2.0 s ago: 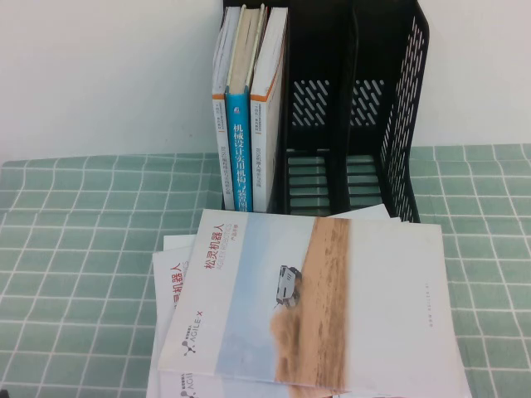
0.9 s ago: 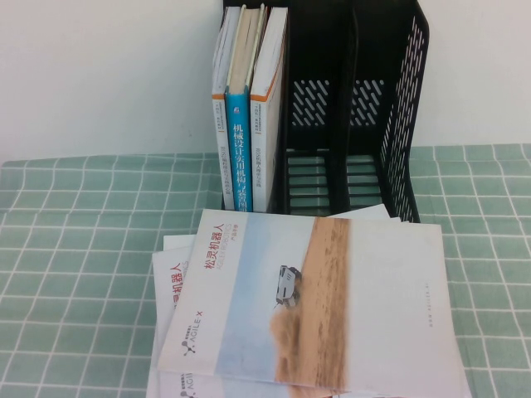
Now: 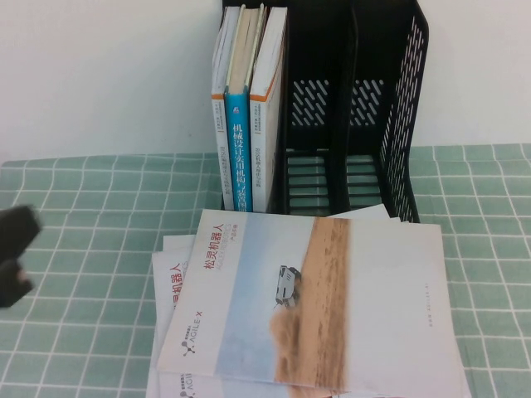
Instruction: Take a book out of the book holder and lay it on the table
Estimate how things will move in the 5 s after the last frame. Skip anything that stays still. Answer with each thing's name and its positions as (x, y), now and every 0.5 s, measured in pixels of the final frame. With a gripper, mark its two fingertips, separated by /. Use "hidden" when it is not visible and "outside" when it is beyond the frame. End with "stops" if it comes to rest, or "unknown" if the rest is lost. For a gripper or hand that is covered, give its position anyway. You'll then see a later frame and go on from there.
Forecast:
book with blue spine: (243, 109) (243, 109) (243, 109) (230, 107) (229, 107) (230, 106) (235, 105) (251, 109) (251, 109) (246, 109) (242, 109)
thin white book: (223, 109) (223, 109) (223, 109) (212, 108) (212, 108) (213, 107) (217, 106) (232, 108) (232, 108) (229, 108) (225, 109)
robot's left gripper: (34, 213)/(34, 213) (225, 173)/(225, 173) (255, 118)/(255, 118) (227, 113)/(227, 113) (227, 114)/(227, 114) (225, 113)/(225, 113) (219, 110)/(219, 110) (217, 109)/(217, 109) (217, 108)/(217, 108) (217, 108)/(217, 108) (229, 101)/(229, 101)
robot's right gripper: outside (453, 190)/(453, 190) (325, 161)/(325, 161) (275, 143)/(289, 133) (244, 129)/(279, 110) (234, 132)/(268, 113) (252, 126)/(289, 108) (269, 156)/(302, 137) (265, 151)/(296, 136) (268, 147)/(285, 140) (268, 131)/(283, 124)

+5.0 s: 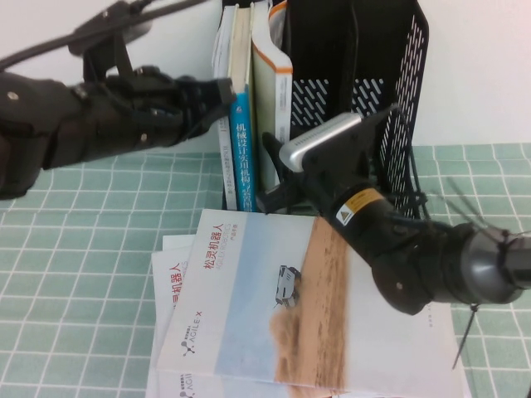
white and orange ROS book: (273, 103) (270, 106) (269, 104) (315, 77) (319, 91) (305, 149) (306, 239) (293, 299) (292, 318) stops
brochure with desert photo: (314, 303) (314, 313) (314, 313) (314, 313) (314, 313) (314, 313) (314, 314) (314, 314) (314, 309) stops
robot's left gripper: (229, 101)/(229, 101) (232, 68)/(232, 68) (232, 67)/(232, 67) (233, 49)/(233, 49) outside outside outside outside (185, 22)/(185, 22) (84, 88)/(84, 88) (43, 132)/(43, 132)
robot's right gripper: (268, 131)/(283, 124) (257, 114)/(275, 101) (264, 112)/(282, 98) (299, 20)/(317, 7) (287, 10)/outside (262, 150)/(269, 129) (270, 295)/(272, 275) (238, 369)/(237, 349) outside/(214, 345) (374, 110)/(377, 106) outside

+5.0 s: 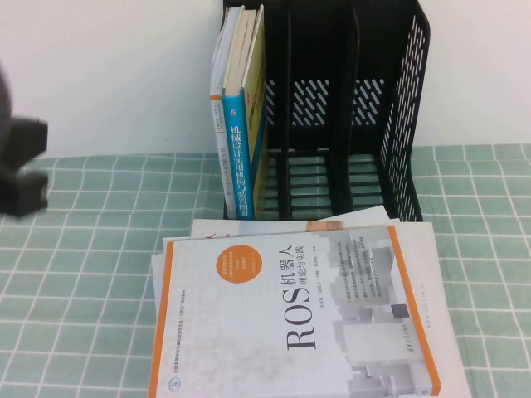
robot's left gripper: (43, 132)/(43, 132) (71, 203)/(71, 203) (82, 211)/(82, 211) (69, 222)/(69, 222) (79, 263)/(79, 263) (114, 377)/(114, 377) outside outside outside stops

